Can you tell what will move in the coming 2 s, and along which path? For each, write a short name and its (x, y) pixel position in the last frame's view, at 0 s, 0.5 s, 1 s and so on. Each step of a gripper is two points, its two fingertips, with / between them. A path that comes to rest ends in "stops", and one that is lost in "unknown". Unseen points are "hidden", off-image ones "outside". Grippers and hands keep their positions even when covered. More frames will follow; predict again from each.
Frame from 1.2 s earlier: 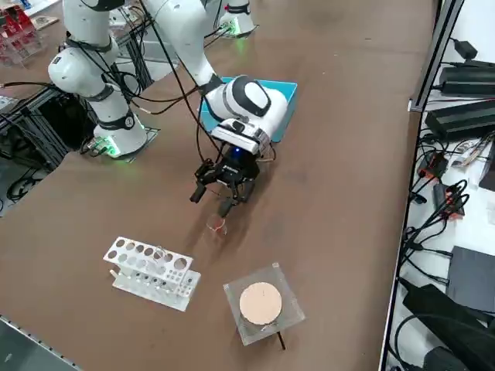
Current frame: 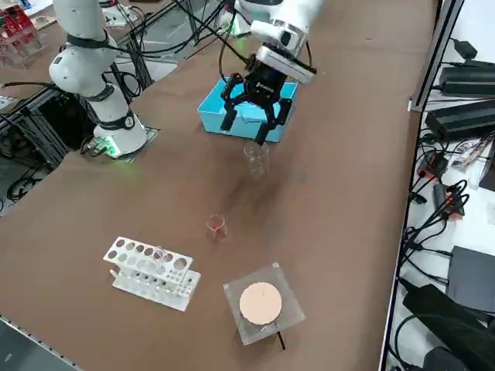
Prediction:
gripper: (224, 130)/(258, 144) (243, 120)/(270, 123) (258, 108)/(278, 101) (260, 86)/(280, 68) (250, 59)/(268, 40)

